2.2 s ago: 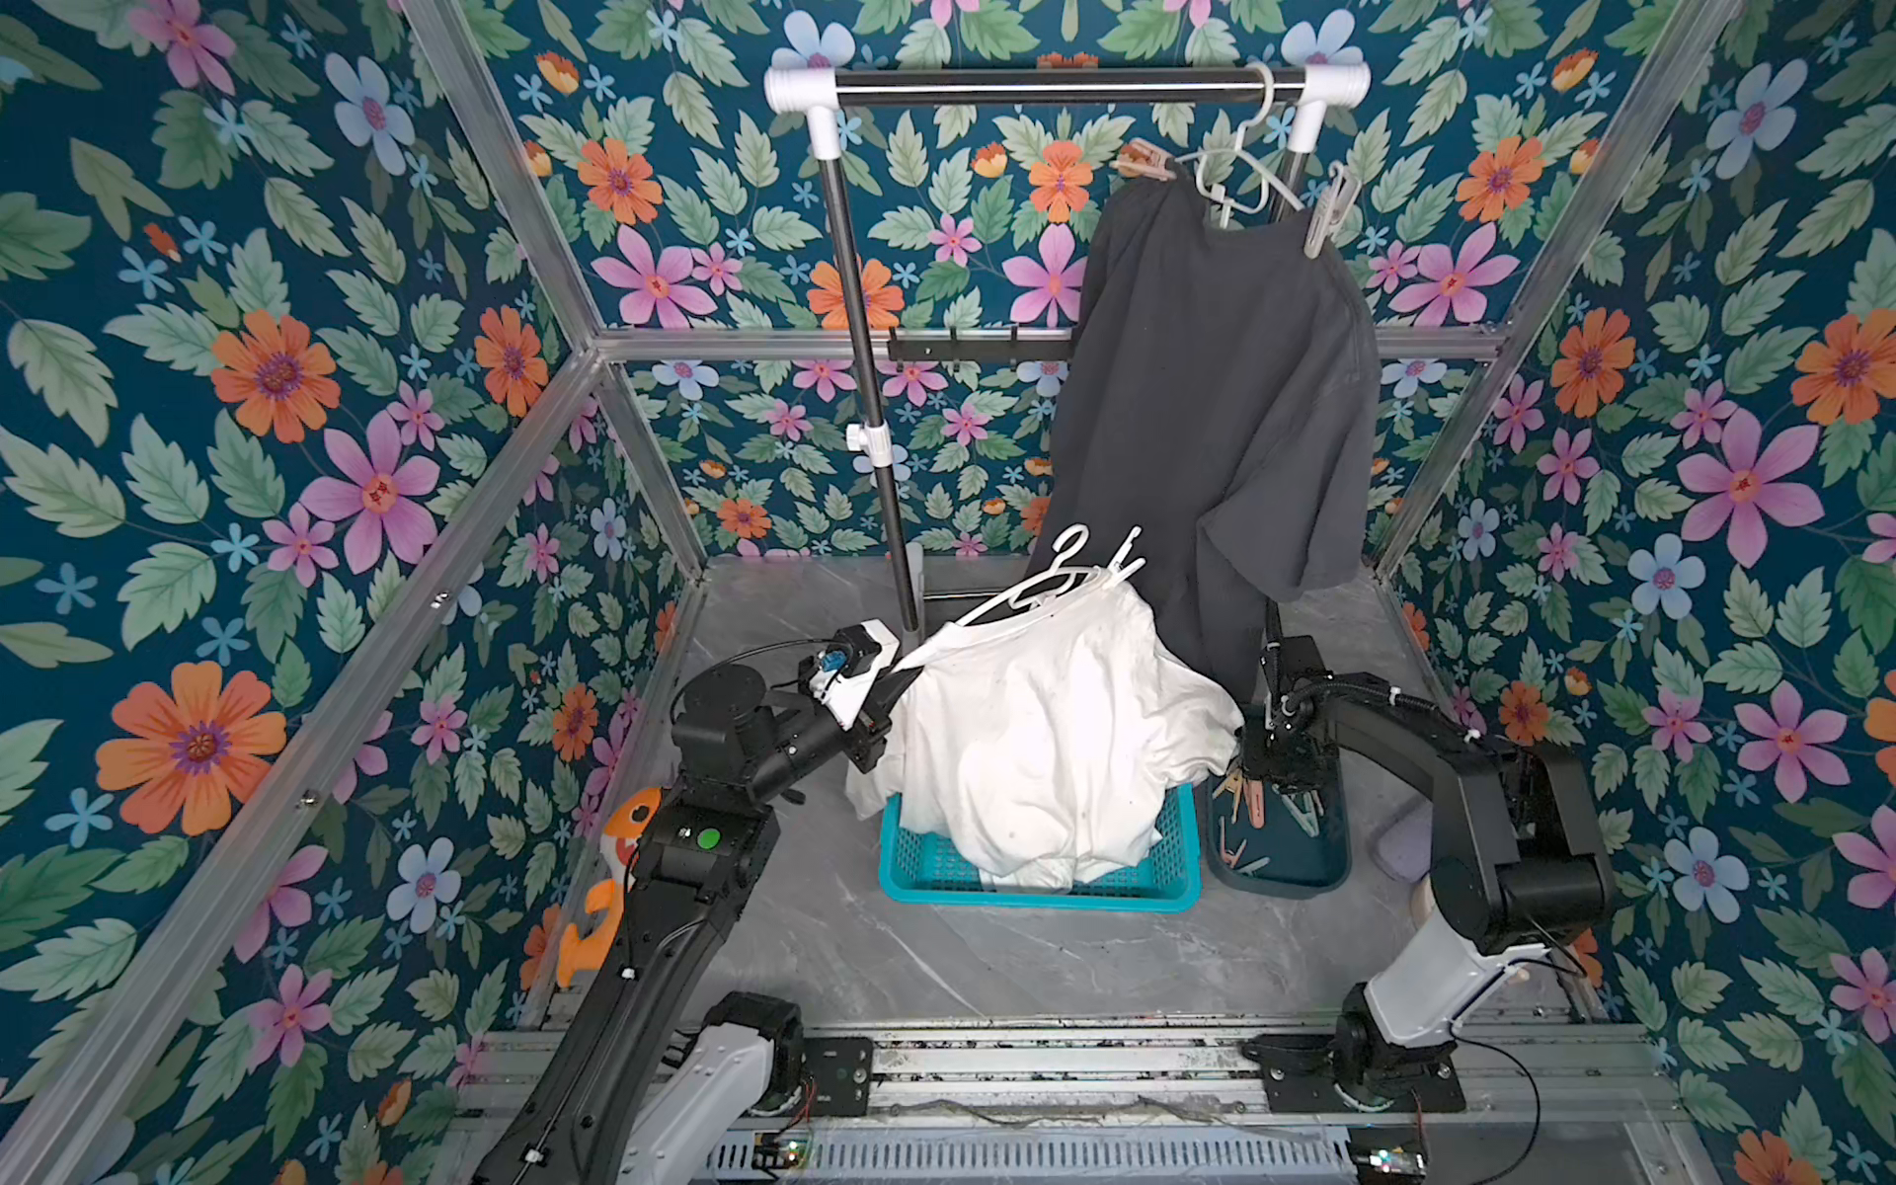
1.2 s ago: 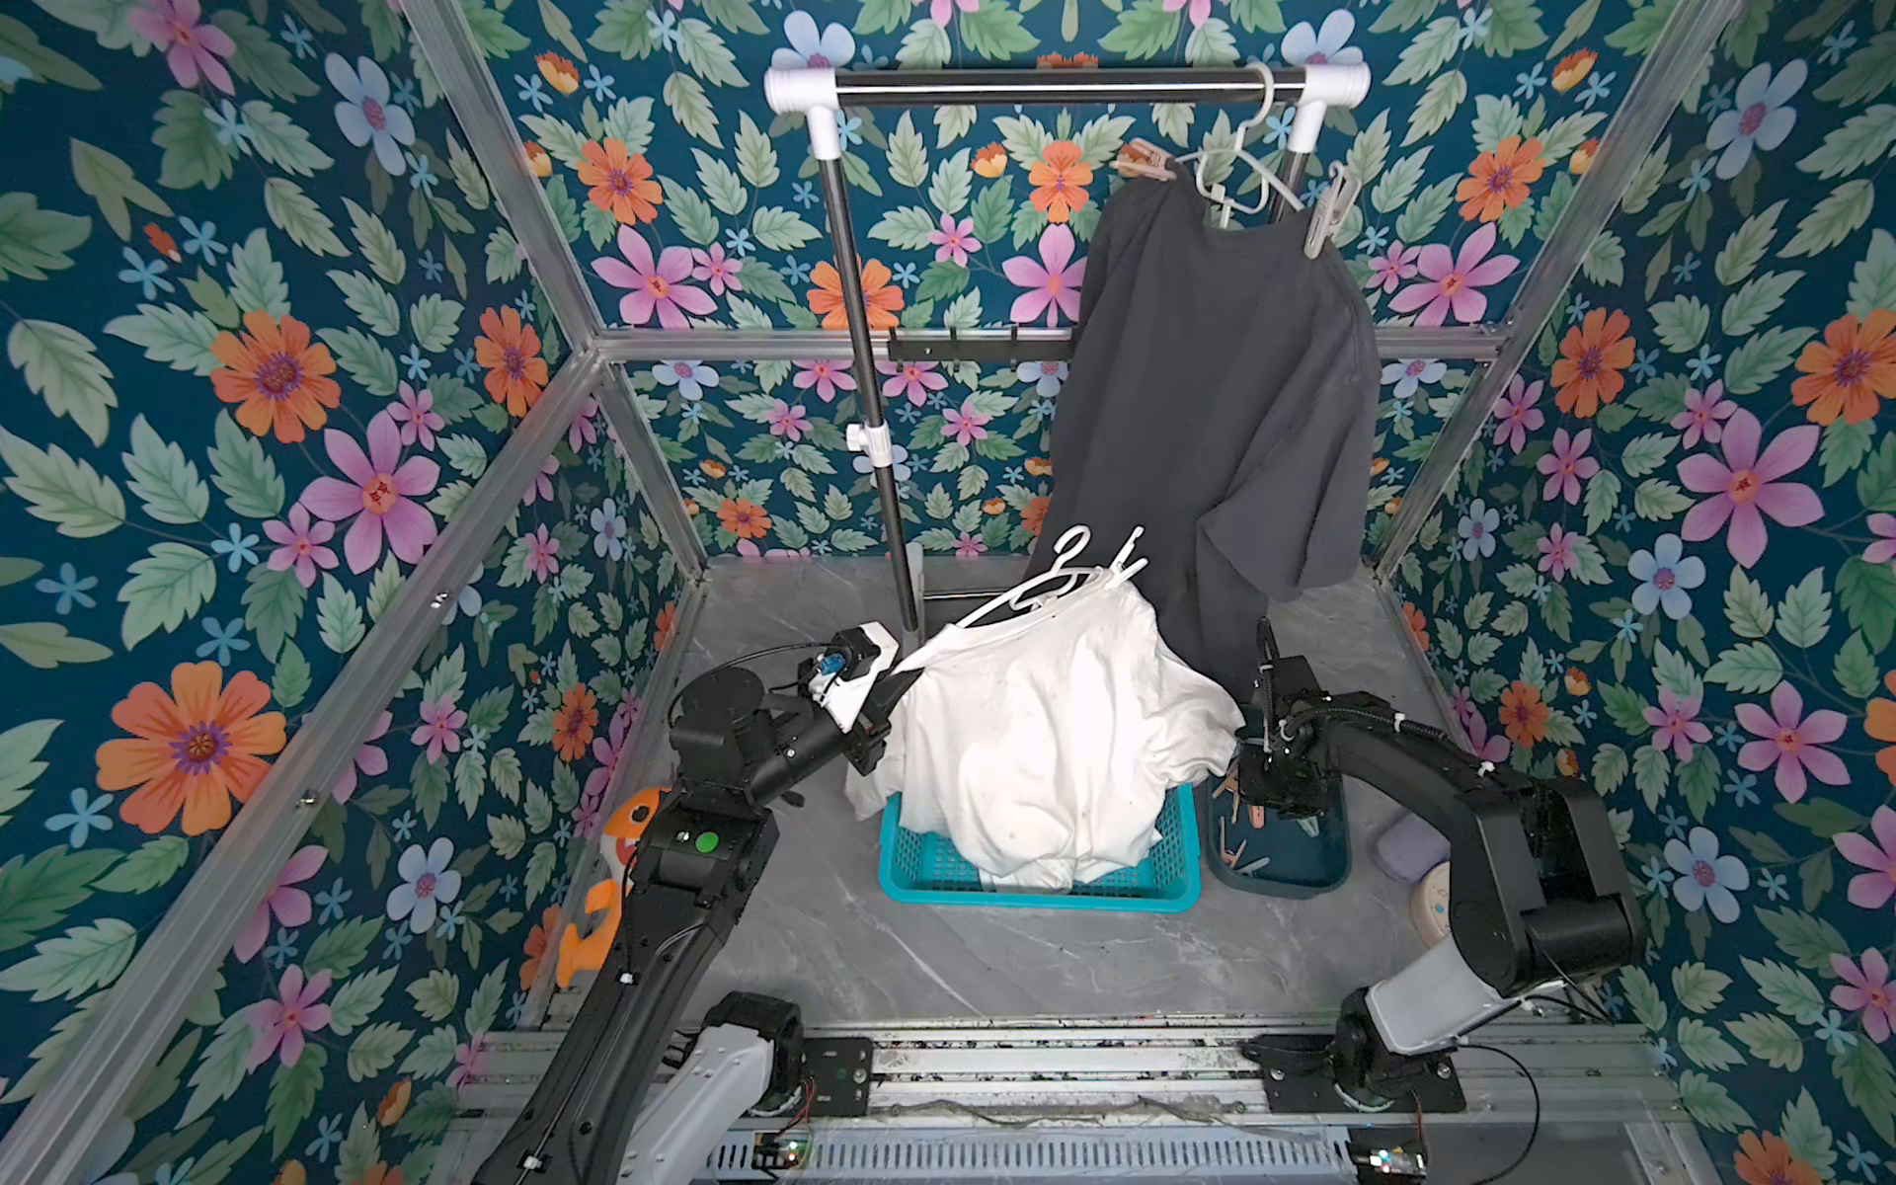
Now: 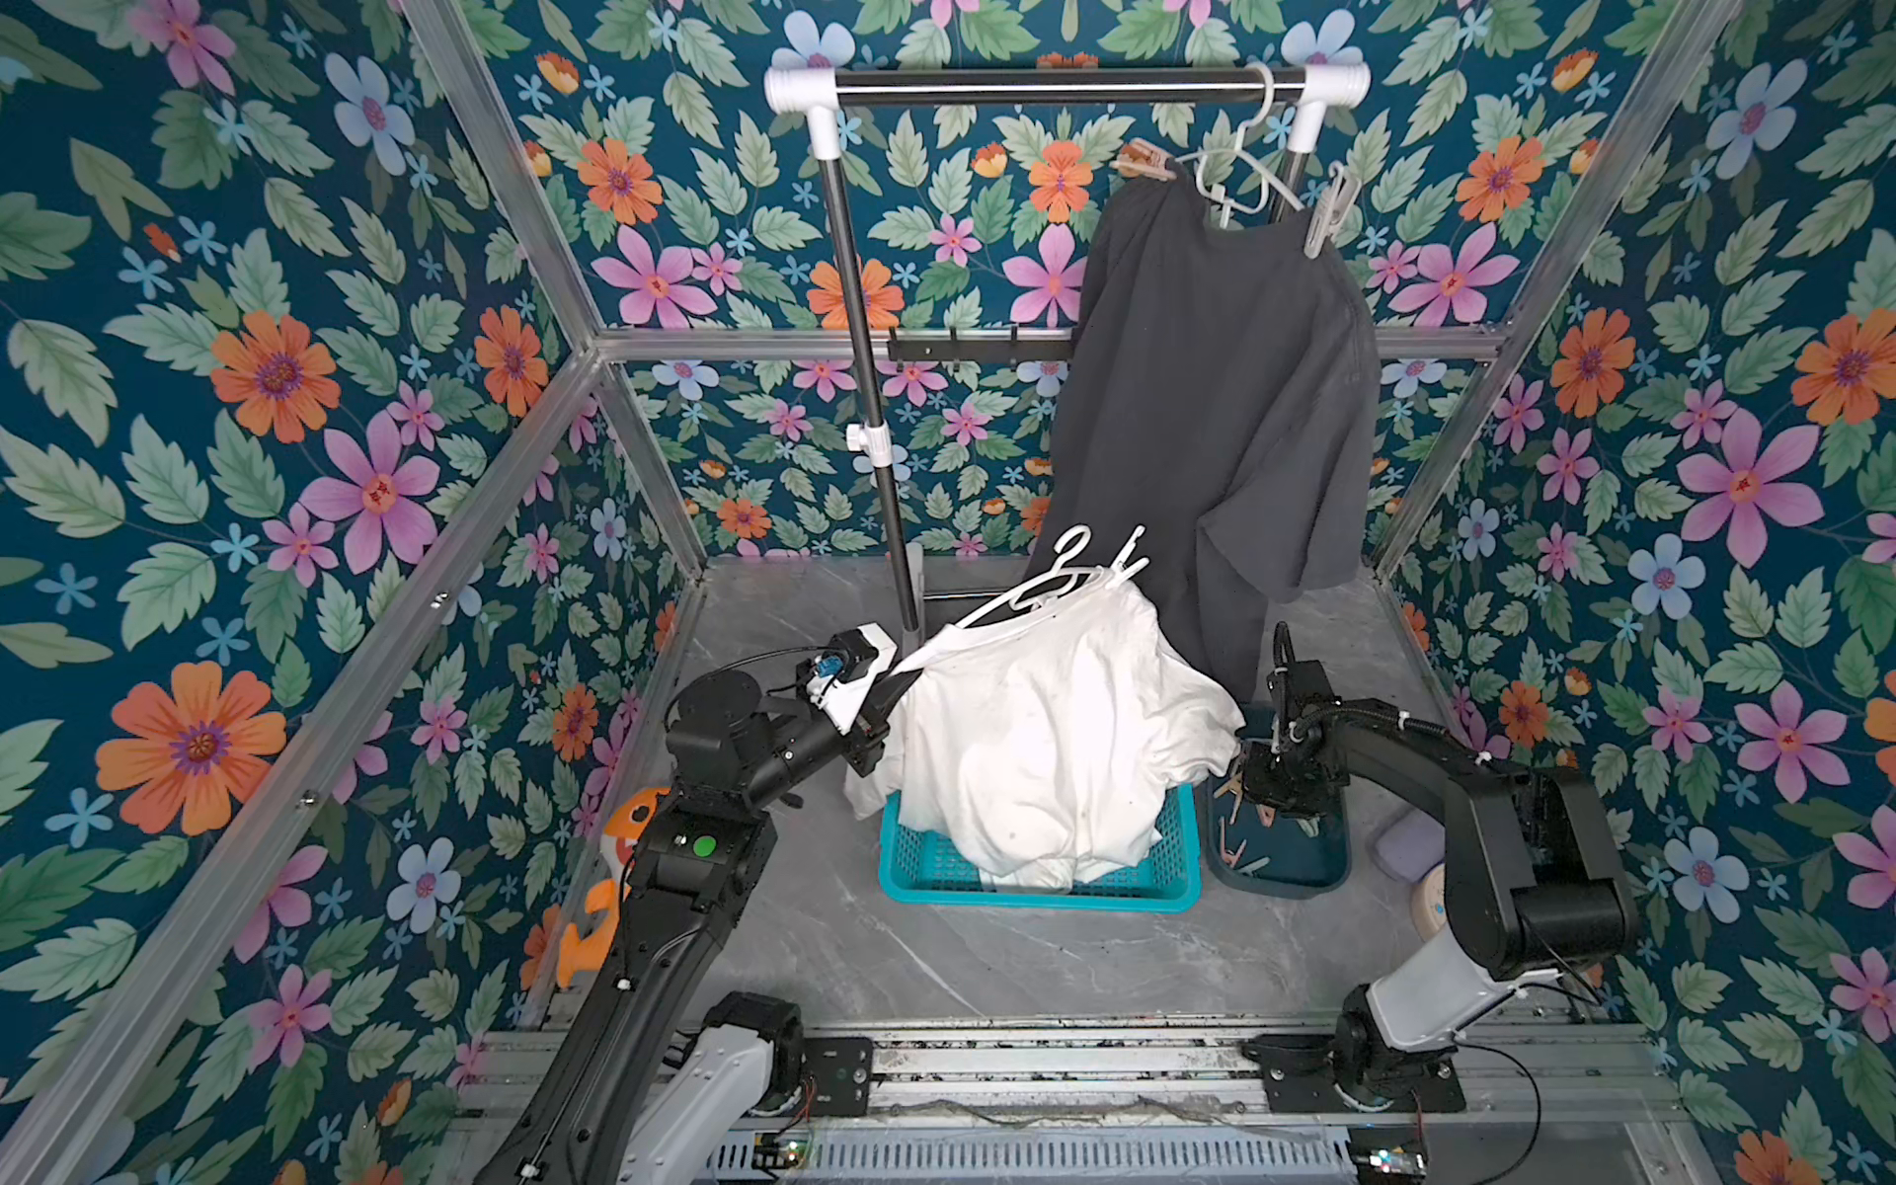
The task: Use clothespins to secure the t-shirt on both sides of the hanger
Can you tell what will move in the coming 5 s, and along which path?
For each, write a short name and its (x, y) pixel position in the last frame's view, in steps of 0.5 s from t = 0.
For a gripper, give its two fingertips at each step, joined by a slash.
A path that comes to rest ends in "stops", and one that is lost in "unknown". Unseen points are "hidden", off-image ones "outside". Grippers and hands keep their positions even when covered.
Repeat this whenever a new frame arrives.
white hanger: (1028, 601) (1028, 601) (1028, 601) (1028, 601) (1028, 601) (1028, 601) (1028, 601) (1033, 597) (1043, 600) (1066, 603) (1077, 604)
salmon pink clothespin: (1241, 788) (1241, 790) (1241, 792) (1241, 794) hidden hidden (1238, 785) (1243, 766) (1251, 707) (1188, 648) (1100, 607)
white clothespin: (1123, 560) (1123, 560) (1123, 560) (1123, 560) (1123, 560) (1123, 560) (1123, 560) (1132, 558) (1142, 564) (1165, 574) hidden
robot's left gripper: (913, 660)/(919, 666) (912, 660)/(918, 666) (911, 659)/(917, 665) (910, 661)/(916, 667) (910, 662)/(916, 668) (911, 662)/(916, 668) (910, 662)/(916, 668) (918, 658)/(924, 664) (930, 661)/(935, 667) (952, 657)/(957, 663) (967, 657)/(971, 662)
robot's right gripper: (1248, 799)/(1276, 808) (1251, 792)/(1280, 799) (1251, 805)/(1276, 811) (1245, 817)/(1273, 823) (1245, 822)/(1269, 827) (1263, 822)/(1267, 823) (1269, 810)/(1274, 811) (1283, 746)/(1288, 748) (1265, 673)/(1270, 673) (1195, 615)/(1199, 614) (1098, 558)/(1101, 555)

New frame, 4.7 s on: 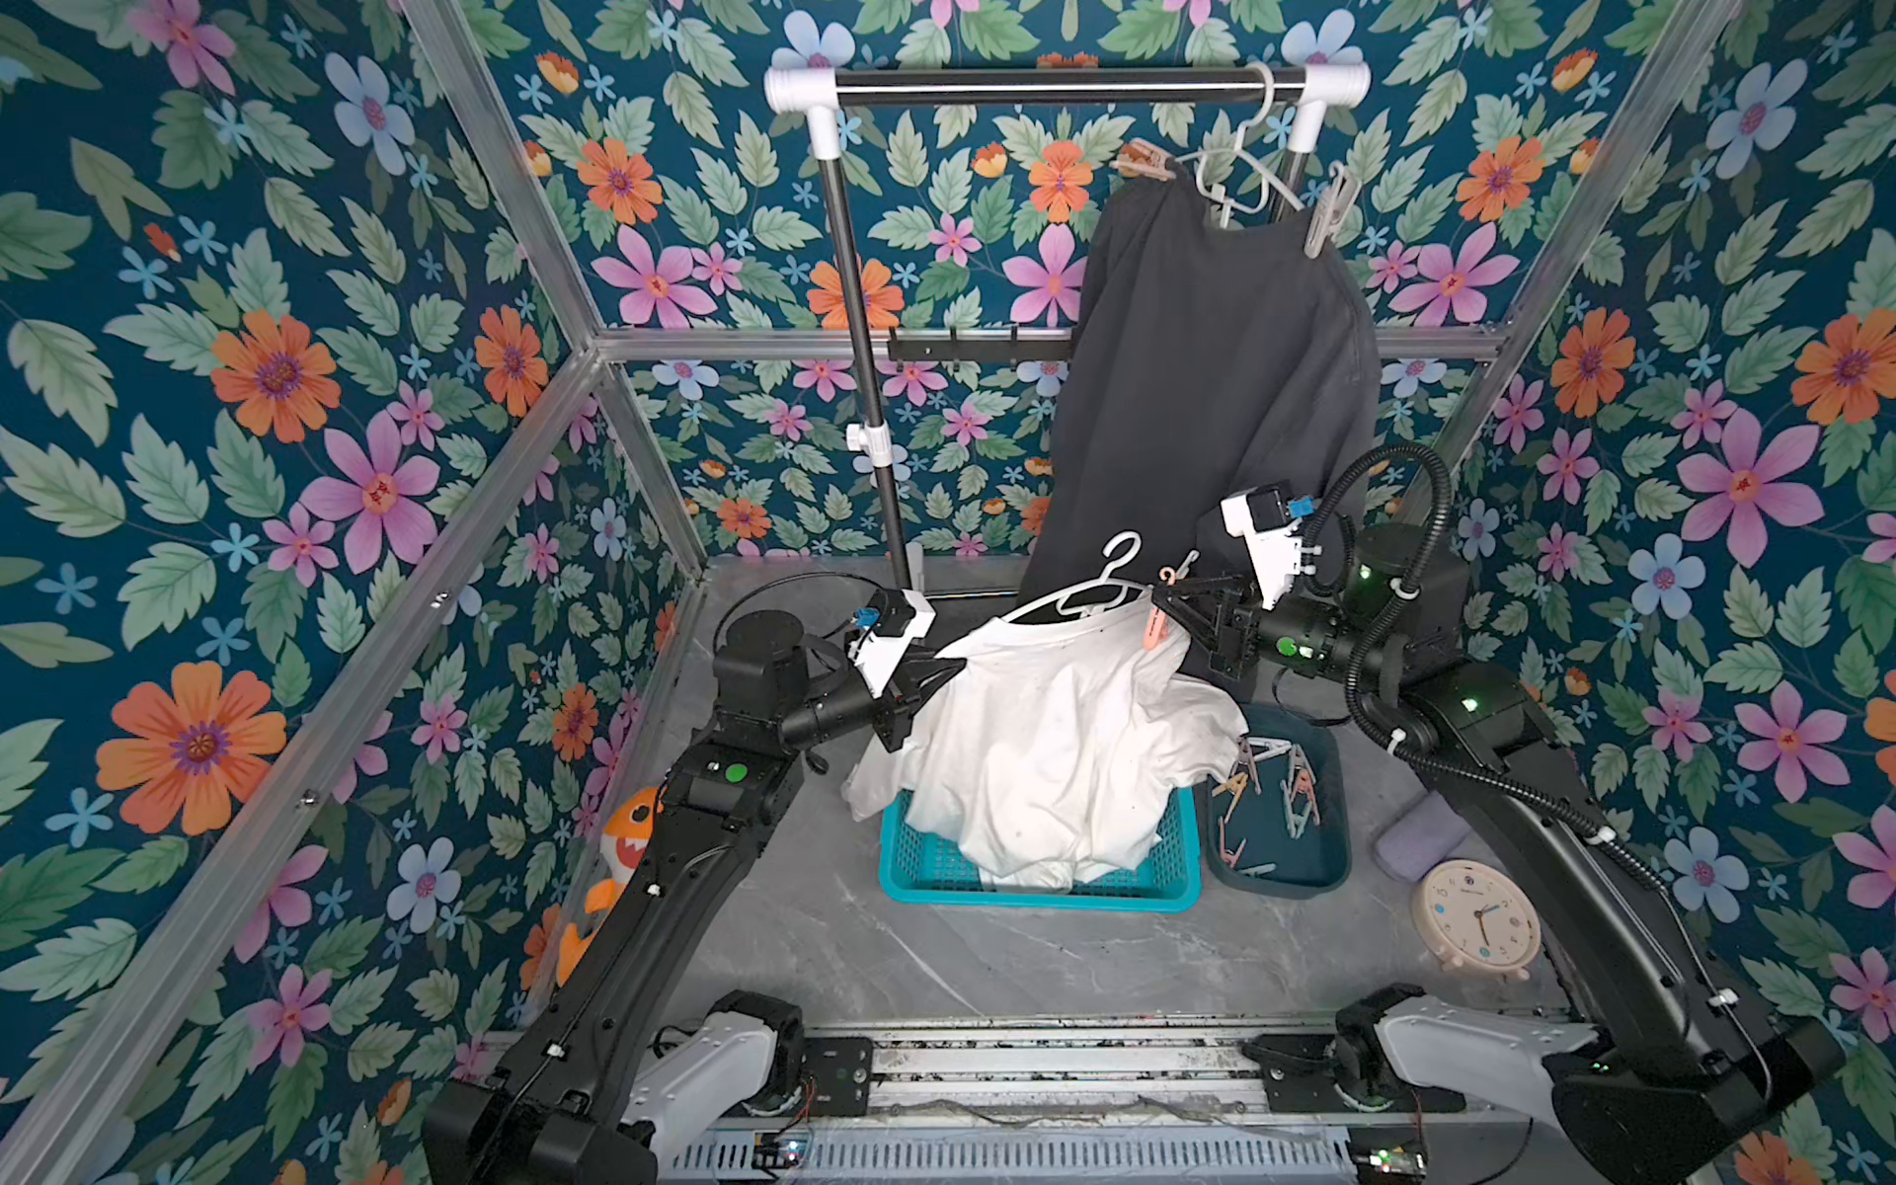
salmon pink clothespin: (1155, 625) (1063, 595) (1022, 592) (1011, 608) (1000, 624) (990, 640) (983, 637) (977, 635) stops
robot's right gripper: (1156, 592)/(1159, 589) (1063, 557)/(1065, 554) (1017, 561)/(1017, 557) (987, 577)/(987, 573) (978, 597)/(978, 593) (981, 621)/(981, 616) (986, 638)/(987, 588) (1040, 651)/(1046, 591) (1105, 652)/(1124, 602) (1162, 649)/(1184, 607) (1184, 655)/(1209, 613)

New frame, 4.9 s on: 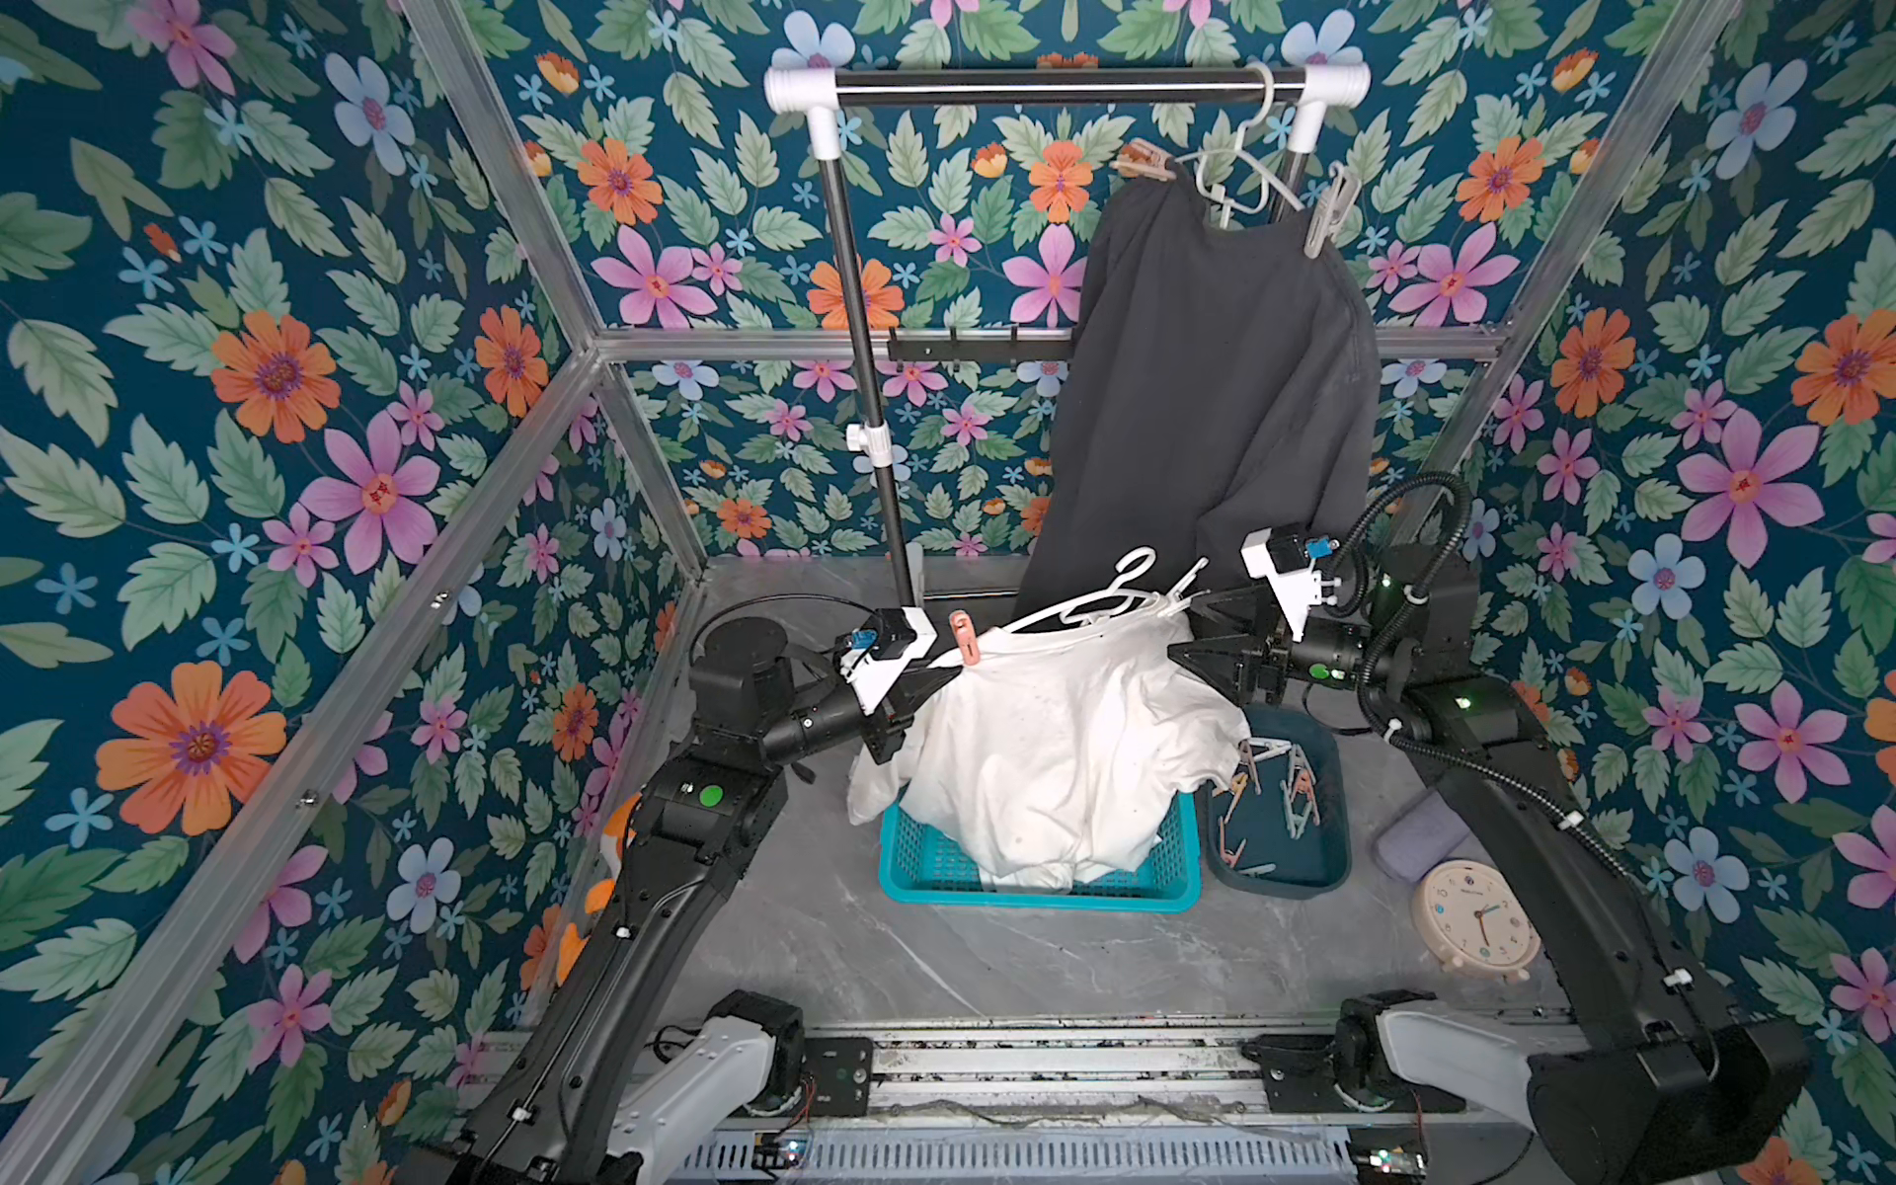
white t-shirt: (1058, 738) (1058, 738) (1058, 738) (1058, 736) (1057, 734) (1055, 732) (1053, 727) (1050, 720) (1049, 710) (1063, 684) (1094, 623)
white hanger: (1084, 610) (1084, 609) (1084, 607) (1084, 605) (1084, 600) (1084, 592) (1083, 578) (1071, 565) (1063, 547) (1094, 505) (1133, 405)
salmon pink clothespin: (966, 637) (964, 634) (963, 631) (963, 629) (961, 623) (957, 613) (945, 600) (934, 576) (939, 549) (977, 500) (1018, 394)
white clothespin: (1185, 587) (1187, 585) (1188, 584) (1184, 584) (1185, 582) (1191, 578) (1205, 578) (1199, 576) (1194, 564) (1226, 530) (1272, 443)
robot's left gripper: (956, 659)/(960, 667) (956, 655)/(960, 662) (955, 654)/(959, 661) (957, 654)/(961, 660) (954, 651)/(958, 658) (949, 636)/(953, 643) (940, 626)/(944, 632) (925, 612)/(944, 634) (881, 582)/(946, 641) (858, 587)/(931, 633) (864, 605)/(934, 645)
robot's right gripper: (1171, 646)/(1193, 602) (1200, 675)/(1229, 645) (1194, 625)/(1214, 598) (1173, 618)/(1182, 594) (1166, 618)/(1164, 597) (1161, 622)/(1158, 605) (1167, 628)/(1166, 616) (1170, 628)/(1170, 625) (1165, 623)/(1166, 621) (1191, 596)/(1194, 595) (1233, 513)/(1238, 512)

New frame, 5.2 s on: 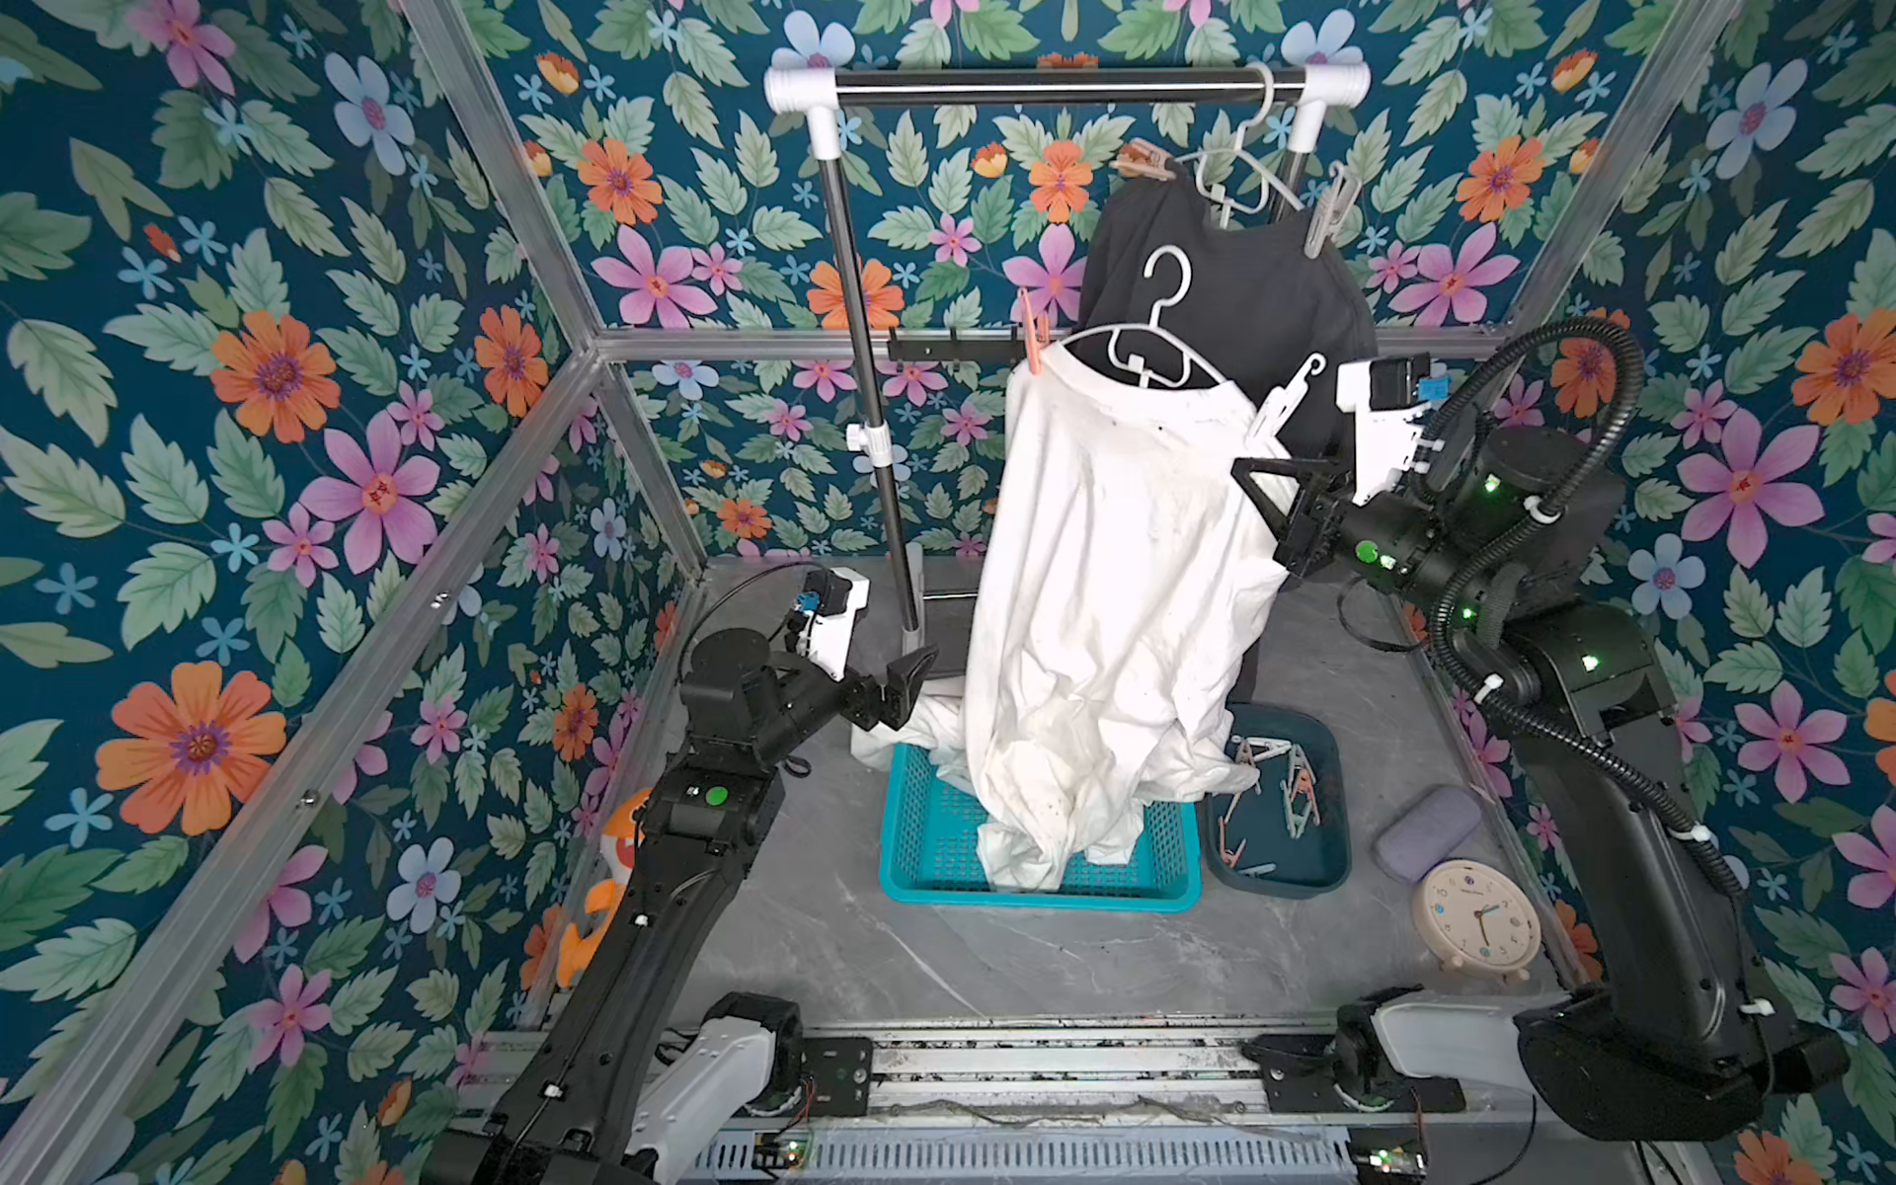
white t-shirt: (1108, 592) (1117, 492) (1147, 444) (1144, 459) (1132, 479) (1131, 459) (1127, 442) (1115, 430) (1119, 447) stops
white hanger: (1147, 353) (1161, 237) (1191, 136) (1186, 159) (1170, 186) (1191, 160) (1174, 163) (1163, 159) (1158, 180) stops
salmon pink clothespin: (1031, 341) (1031, 213) (1066, 127) (1072, 139) (1073, 168) (1085, 137) (1074, 127) (1070, 117) (1074, 137) (1080, 153) (1074, 158)
white clothespin: (1289, 397) (1315, 293) (1345, 201) (1317, 219) (1278, 233) (1291, 208) (1274, 212) (1257, 225) stops
robot's left gripper: (866, 607)/(935, 646) (875, 616)/(939, 649) (874, 616)/(939, 651) (876, 617)/(940, 651) (877, 617)/(941, 651) (878, 616)/(942, 651) (878, 616)/(942, 651) (878, 615)/(942, 651) (880, 613)/(944, 649) (897, 621)/(957, 653) (905, 618)/(961, 643)
robot's right gripper: (1240, 462)/(1245, 460) (1259, 365)/(1264, 363) (1281, 278)/(1288, 276) (1256, 296)/(1263, 295) (1239, 307)/(1245, 305) (1244, 272)/(1251, 271) (1226, 277)/(1232, 276) (1209, 288)/(1215, 286) (1198, 312)/(1206, 310) (1177, 403)/(1249, 382) (1199, 586)/(1270, 565)

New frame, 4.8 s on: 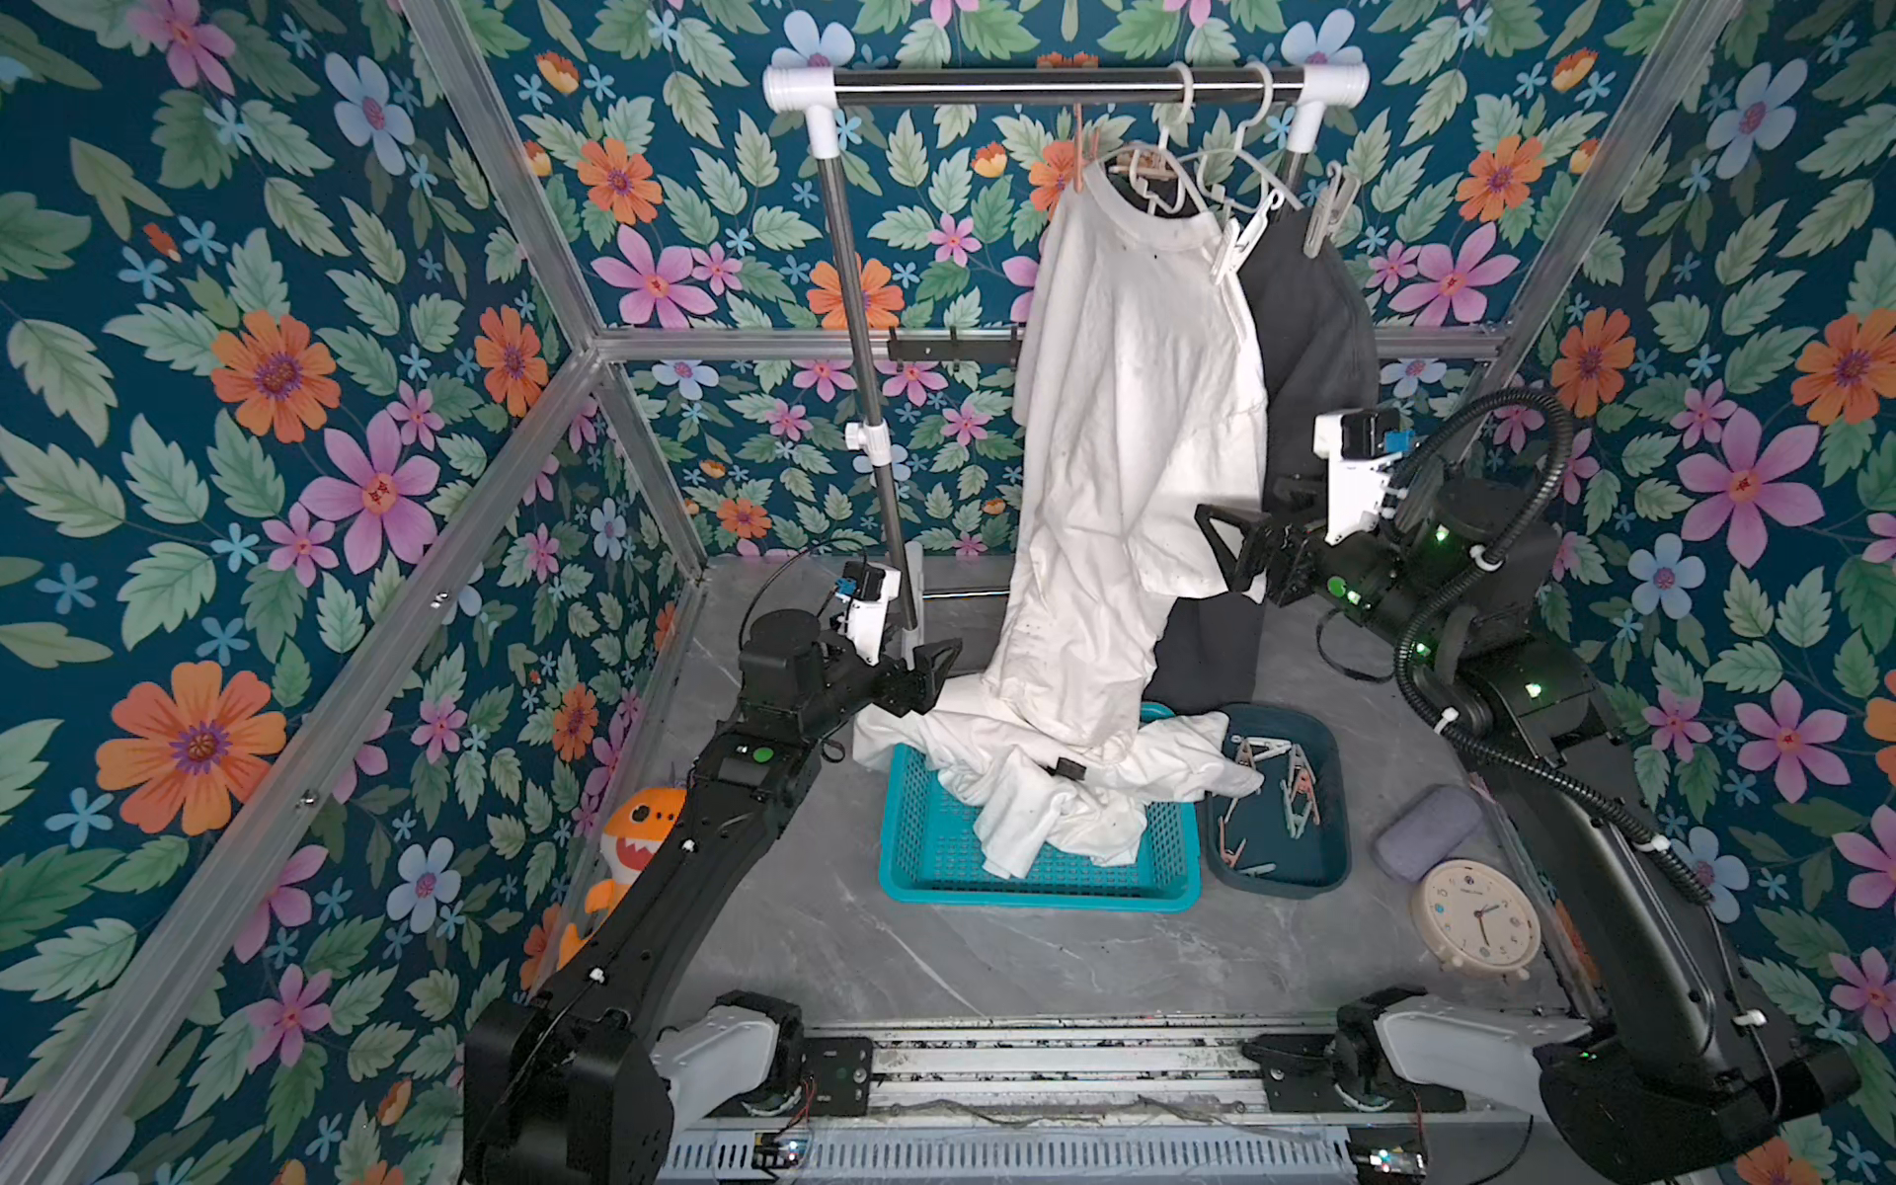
white t-shirt: (1126, 453) (1131, 453) (1127, 450) (1121, 444) (1110, 428) (1106, 417) (1129, 416) (1132, 415) (1128, 413) (1124, 408) (1120, 400)
robot's left gripper: (903, 618)/(959, 643) (903, 627)/(960, 650) (902, 642)/(958, 665) (901, 652)/(957, 673) (903, 649)/(959, 668) (932, 626)/(977, 646) (937, 653)/(970, 673) (964, 677)/(983, 686) (976, 681)/(985, 686) (982, 688)/(992, 693) (985, 698)/(989, 700)
robot's right gripper: (1201, 508)/(1276, 485) (1167, 658)/(1230, 645) (1113, 659)/(1166, 651) (1041, 575)/(1093, 565) (1034, 453)/(1097, 440) (1067, 527)/(1132, 520) (1109, 596)/(1171, 597) (1099, 617)/(1156, 619) (1101, 615)/(1158, 617) (1084, 619)/(1140, 620) (1062, 532)/(1113, 538)

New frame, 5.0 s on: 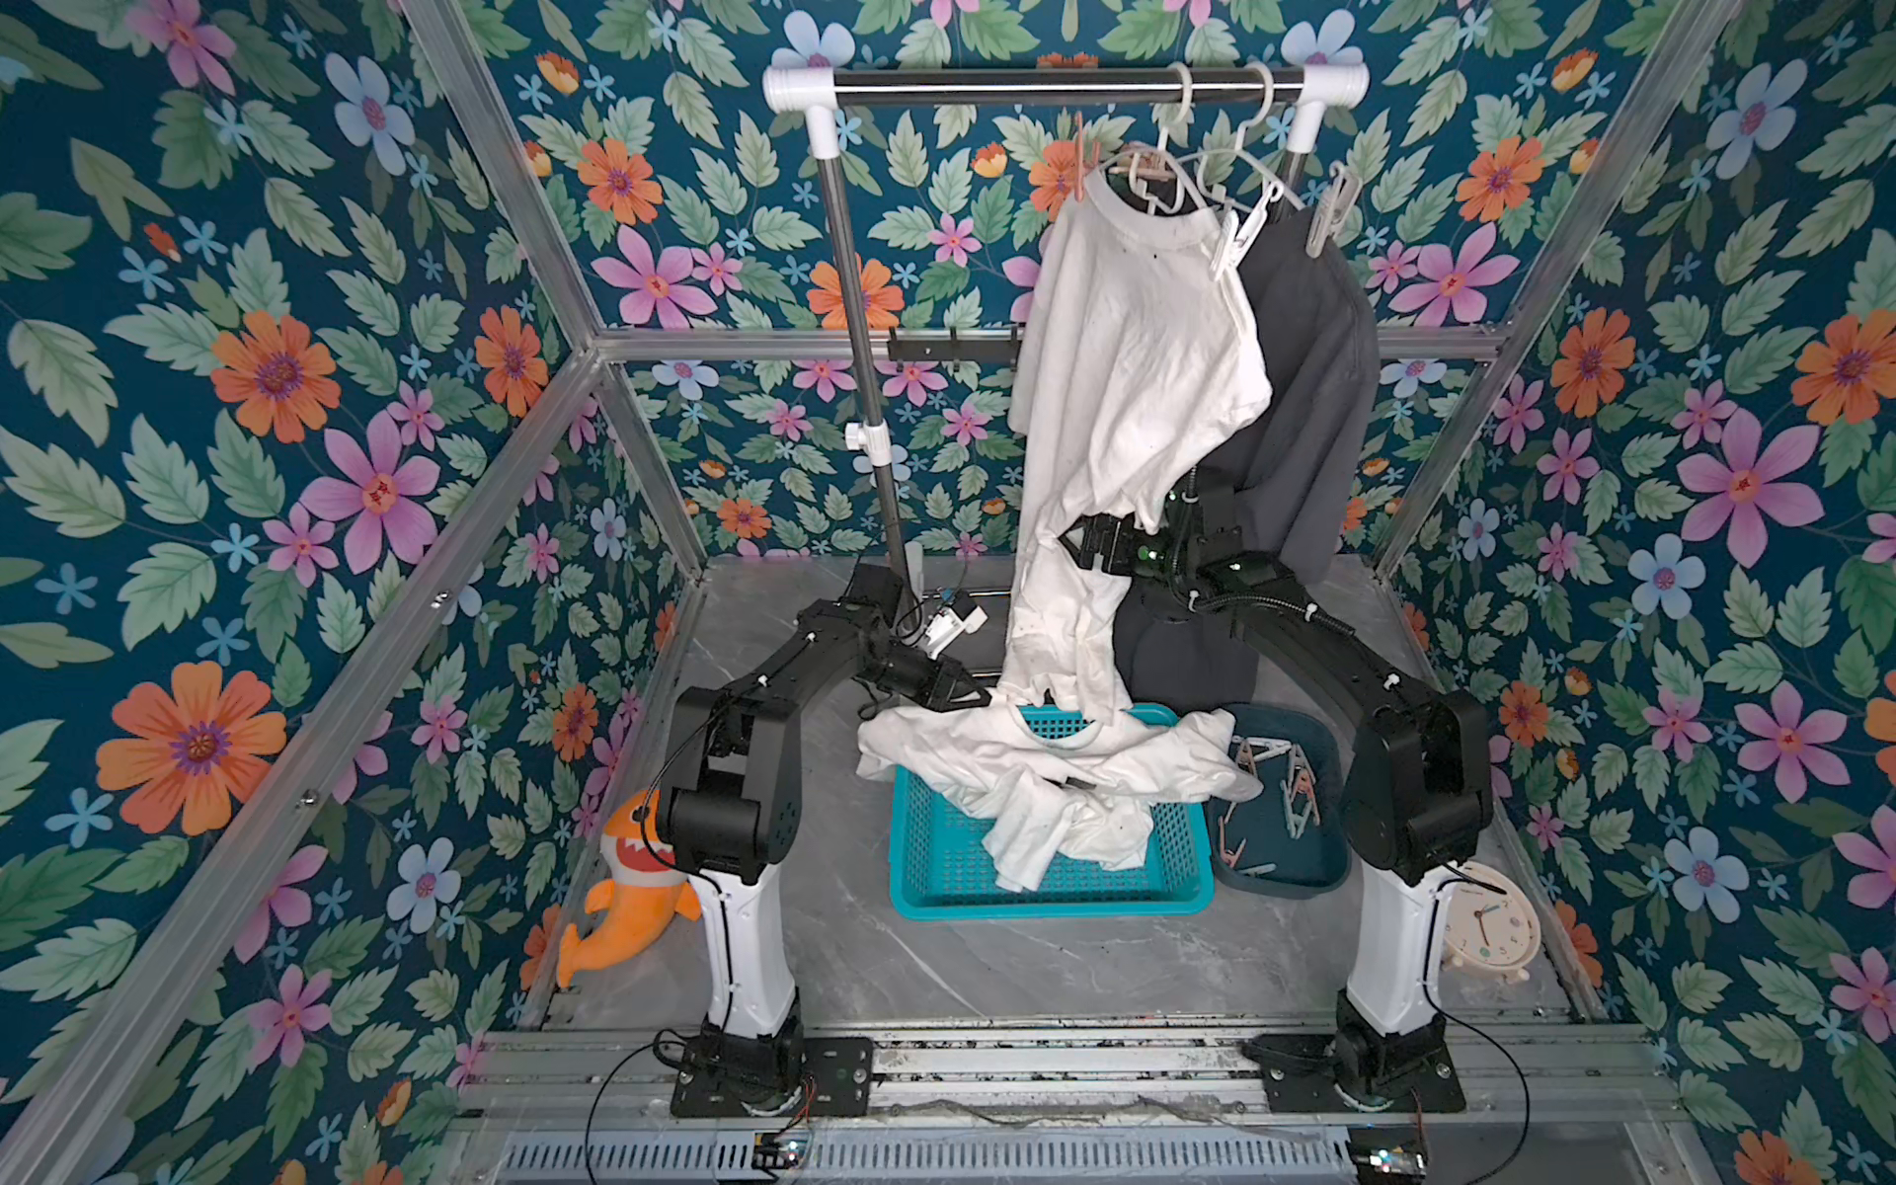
white t-shirt: (1120, 400) (1125, 393) (1131, 386) (1132, 387) (1153, 405) (1164, 418) stops
pink wire hanger: hidden hidden (1040, 693) (1026, 670) (1022, 645) (1046, 655) (1049, 652) (1022, 669) (1029, 672) stops
robot's right gripper: (1062, 532)/(1113, 538) (1059, 499)/(1088, 502) (1079, 432)/(1082, 432) (1084, 431)/(1123, 431) (1097, 615)/(1153, 619) (1129, 704)/(1180, 678) (1138, 695)/(1190, 666) (1238, 727)/(1313, 747) (1269, 798)/(1330, 828) stops

